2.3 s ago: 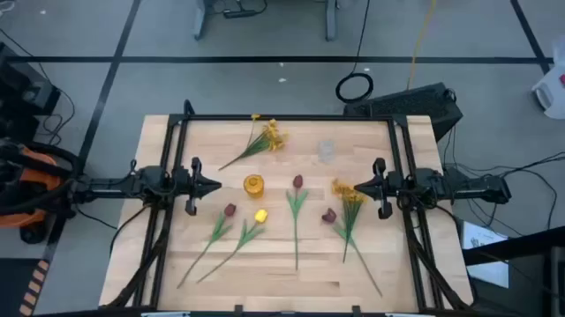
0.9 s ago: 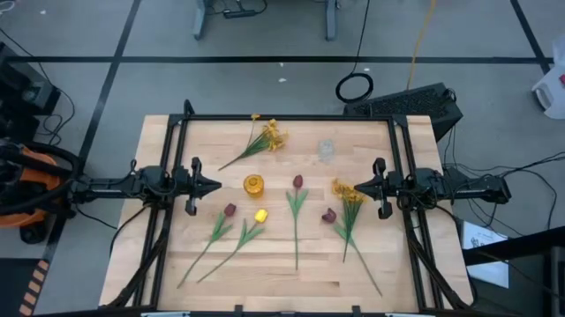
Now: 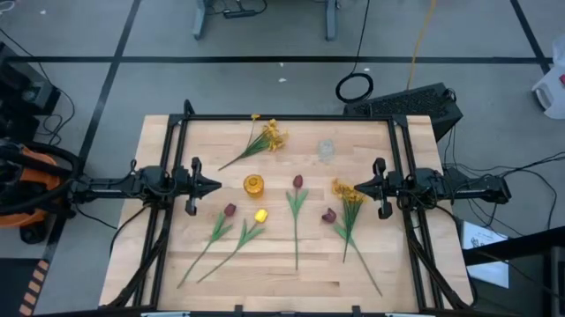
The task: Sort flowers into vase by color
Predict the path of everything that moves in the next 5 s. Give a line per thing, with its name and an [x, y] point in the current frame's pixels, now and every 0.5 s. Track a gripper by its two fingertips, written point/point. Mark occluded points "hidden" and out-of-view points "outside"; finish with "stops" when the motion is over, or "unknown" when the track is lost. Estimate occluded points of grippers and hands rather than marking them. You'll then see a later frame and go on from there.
robot's left gripper: [222, 185]/[221, 187] [222, 185]/[221, 187] [222, 185]/[221, 187] [222, 185]/[221, 187] [222, 185]/[221, 187] [222, 185]/[221, 186] [222, 185]/[221, 186] [221, 183]/[221, 185] [210, 165]/[210, 167] [202, 140]/[202, 143] [234, 158]/[234, 160]
robot's right gripper: [354, 188]/[354, 188] [354, 188]/[354, 188] [354, 188]/[354, 188] [354, 188]/[354, 188] [361, 181]/[361, 181] [376, 164]/[376, 164] [376, 147]/[376, 147] [342, 165]/[342, 165] [330, 177]/[330, 177] [325, 186]/[325, 186] [320, 191]/[320, 191]

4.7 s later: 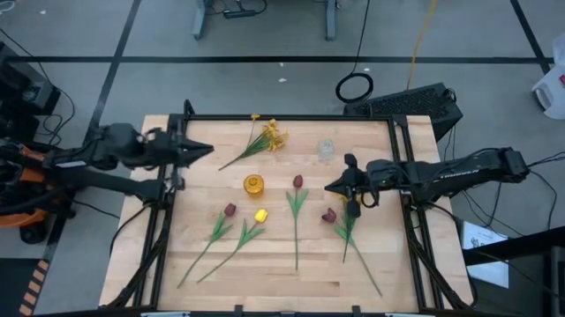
robot's left gripper: [218, 147]/[218, 149] [242, 172]/[242, 174] [250, 192]/[251, 194] [237, 212]/[238, 214] [229, 228]/[230, 230] [216, 240]/[218, 244] [215, 242]/[220, 248] [213, 242]/[219, 248] [209, 241]/[215, 247] [212, 243]/[218, 249] [228, 249]/[232, 256]
robot's right gripper: [324, 189]/[324, 189] [319, 193]/[319, 193] [318, 204]/[318, 204] [318, 212]/[318, 212] [318, 222]/[318, 222] [317, 221]/[317, 221] [318, 224]/[318, 224] [318, 225]/[318, 225] [318, 224]/[318, 224] [312, 228]/[312, 228] [297, 235]/[298, 232]

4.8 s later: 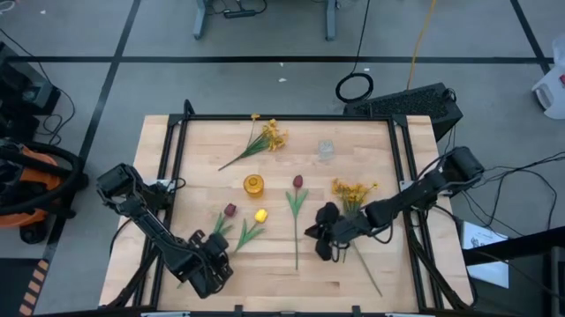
yellow tulip: [240, 241] [241, 242] [245, 242] [256, 239] [272, 235] [288, 236] [300, 237] [319, 215] [348, 186] [357, 181] [356, 185]
robot's left gripper: [222, 250]/[227, 256] [233, 250]/[237, 256] [237, 254]/[237, 254] [246, 249]/[246, 249] [272, 241]/[272, 241] [294, 245]/[294, 245] [295, 244]/[295, 244] [282, 240]/[287, 257] stops
robot's right gripper: [304, 234]/[304, 233] [295, 238]/[296, 235] [300, 249]/[301, 245] [303, 261]/[303, 257] [282, 263]/[282, 258] [281, 262]/[280, 247] [280, 253]/[280, 252] [298, 241]/[298, 241] [353, 204]/[353, 204] [366, 207]/[366, 206] [365, 209]/[368, 208]

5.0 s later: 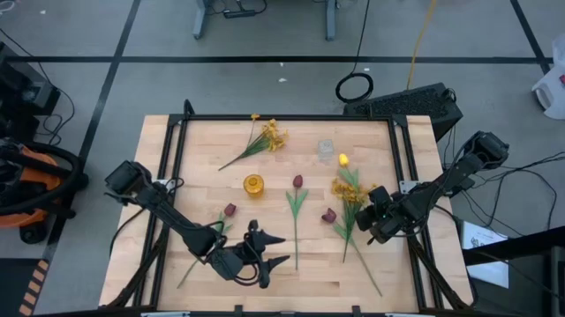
robot's left gripper: [286, 240]/[290, 256] [286, 243]/[291, 259] [288, 242]/[292, 257] [288, 241]/[293, 256] [288, 241]/[293, 257] [288, 242]/[293, 257] [284, 253]/[287, 269] [282, 256]/[286, 271] [285, 252]/[289, 267] stops
robot's right gripper: [365, 209]/[368, 208] [354, 216]/[361, 213] [355, 218]/[362, 215] [358, 215]/[365, 210] [344, 246]/[350, 240] [345, 244]/[352, 238] [347, 241]/[350, 239] [361, 239]/[361, 239] [362, 243]/[362, 242] [359, 253]/[367, 246] [363, 248]/[365, 247]

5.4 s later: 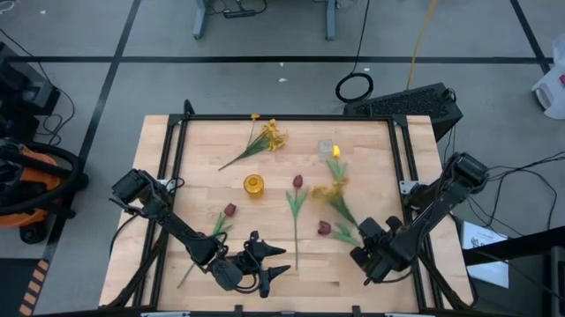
yellow tulip: [343, 179] [352, 168] [357, 163] stops
bunch of small yellow flowers: [337, 203] [351, 185] [357, 182] [357, 188] stops
dark red tulip: [354, 241] [354, 241] [354, 241] [354, 241] [351, 241] [338, 237] [325, 233] [303, 232] [290, 232] [286, 240] [279, 252]
robot's left gripper: [287, 251]/[291, 266] [286, 251]/[291, 266] [286, 251]/[291, 267] [286, 252]/[290, 267] [286, 252]/[291, 267] [287, 252]/[291, 267] [287, 249]/[291, 264] [293, 251]/[297, 266] [301, 253]/[305, 268] [302, 260]/[302, 261] [287, 273]/[287, 273]
robot's right gripper: [369, 237]/[369, 236] [379, 227]/[380, 227] [381, 224]/[384, 223] [372, 250]/[377, 244] [365, 255]/[370, 247] [362, 255]/[363, 254] [331, 250]/[331, 250] [307, 248]/[307, 248] [294, 247]/[294, 247] [294, 248]/[294, 247] [295, 260]/[297, 253]

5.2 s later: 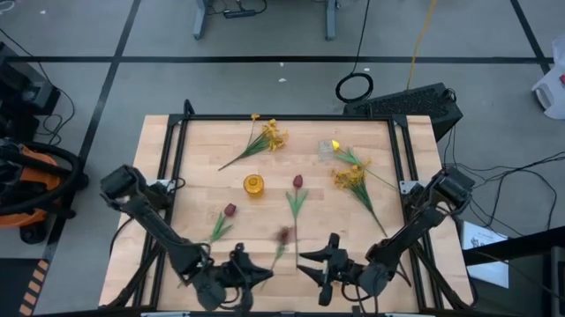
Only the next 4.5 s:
dark red tulip: [276, 257] [234, 242] [220, 235] stops
robot's left gripper: [272, 275]/[272, 275] [218, 272]/[218, 272] [203, 255]/[204, 256] [204, 251]/[205, 252] [207, 245]/[215, 248] [242, 236]/[249, 240] [294, 233]/[299, 241] [304, 233]/[310, 241] [301, 227]/[309, 233] [295, 220]/[303, 225]
robot's right gripper: [298, 265]/[300, 255] [310, 268]/[312, 255] [321, 243]/[325, 231] [319, 233]/[323, 221] [323, 232]/[327, 221] [324, 230]/[328, 219] [325, 232]/[329, 220] [337, 223]/[342, 213] stops

